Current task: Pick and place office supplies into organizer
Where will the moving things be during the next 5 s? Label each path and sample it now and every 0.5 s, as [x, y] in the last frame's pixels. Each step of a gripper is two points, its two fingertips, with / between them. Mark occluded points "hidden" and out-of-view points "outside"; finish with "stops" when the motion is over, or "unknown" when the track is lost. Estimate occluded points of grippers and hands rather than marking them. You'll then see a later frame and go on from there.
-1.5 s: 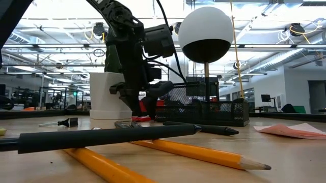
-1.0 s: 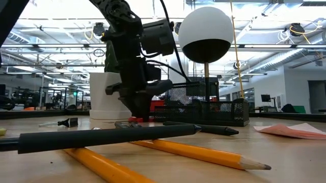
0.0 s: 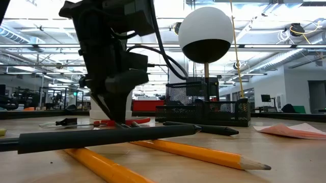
red-handled scissors: [104, 123] [105, 123] [105, 123] [107, 123] [118, 104] [144, 56] [172, 26] [184, 24] [170, 14] [148, 7] [140, 9]
black binder clip: [64, 123] [64, 122] [64, 122] [62, 120] [59, 117] stops
robot's left gripper: [112, 125]/[117, 127] [146, 111]/[151, 111] [141, 125]/[146, 126] [140, 133]/[142, 134] [149, 113]/[150, 113] [176, 29]/[177, 28] [196, 3]/[197, 2] outside outside outside outside

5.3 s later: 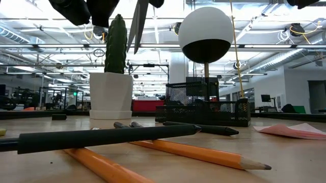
red-handled scissors: [141, 11] [141, 12] [149, 15] [166, 15] [177, 15] [182, 15] [188, 15] [193, 23] [192, 40] [188, 64] [185, 73]
robot's left gripper: outside outside outside outside outside [180, 4]/outside [185, 24]/outside [176, 51]/[179, 33] [150, 50]/[158, 37] [148, 41]/[154, 26] [148, 40]/[154, 26]
robot's right gripper: outside outside outside outside outside outside outside outside [200, 17]/[200, 17] [195, 42]/[195, 42] [191, 55]/[193, 55]

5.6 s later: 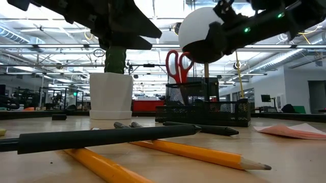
red-handled scissors: [181, 75] [173, 78] [170, 79] stops
robot's left gripper: [152, 45]/[160, 33] [154, 43]/[163, 27] [160, 37]/[170, 19] [161, 40]/[171, 16] [160, 39]/[170, 13] stops
robot's right gripper: [190, 49]/[193, 49] [201, 14]/[202, 17] outside/[259, 3] outside outside outside outside outside outside [238, 72]/[238, 72] [188, 48]/[188, 48]

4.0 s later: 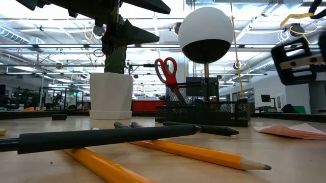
black binder clip: hidden hidden hidden [180, 81] [181, 87] [182, 90] hidden hidden hidden hidden hidden
robot's right gripper: outside [238, 72]/[238, 72] [188, 48]/[188, 48] [182, 67]/[183, 67] [183, 70]/[183, 70] [184, 72]/[184, 72] [184, 73]/[184, 73] [184, 74]/[186, 73] [185, 70]/[185, 70] [218, 38]/[206, 43] [201, 88]/[186, 88]

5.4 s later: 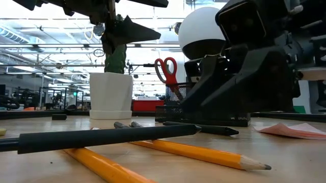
black pen: [96, 138] [96, 138] [96, 138] [96, 138] [102, 130] [113, 110] [125, 88] [152, 66] [164, 37] [167, 34] [167, 33]
robot's left gripper: [160, 34]/[166, 3] [160, 34]/[166, 3] [160, 34]/[166, 3] [160, 34]/[166, 3] [160, 34]/[166, 3] [162, 32]/outside [167, 19]/outside [163, 29]/outside [162, 30]/outside [158, 41]/[164, 11] [158, 40]/[164, 14]
robot's right gripper: [203, 111]/[187, 108] [205, 121]/[190, 116] [199, 135]/[185, 129] [195, 129]/[183, 124] [191, 133]/[188, 132] [180, 97]/[178, 97] [188, 87]/[187, 87] [204, 60]/[203, 60] [209, 41]/[209, 41] [211, 37]/[211, 37] [210, 36]/[210, 36]

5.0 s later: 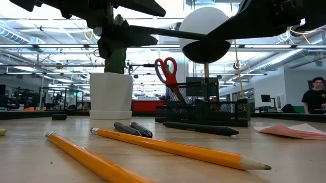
black pen: [167, 33] [169, 29] [169, 29] [170, 29] [170, 28] [172, 24] [173, 30] [172, 34] [172, 38] [176, 54] [177, 57]
robot's left gripper: [158, 40]/[164, 14] [160, 33]/[162, 23] [160, 32]/[162, 24] [160, 30]/[161, 24] [161, 29]/[161, 25] [163, 24]/[164, 20] [167, 23]/[168, 19] [169, 45]/[171, 42] [170, 32]/[171, 30] [174, 53]/[175, 51] [175, 56]/[177, 54]
robot's right gripper: [210, 36]/[210, 36] [211, 36]/[210, 36] [211, 36]/[210, 37] [210, 38]/[210, 38] [210, 41]/[210, 41] [211, 38]/[209, 39] [248, 19]/[241, 23] [273, 8]/[262, 15] [272, 8]/[261, 15] [270, 7]/[260, 14] [270, 6]/[260, 13]

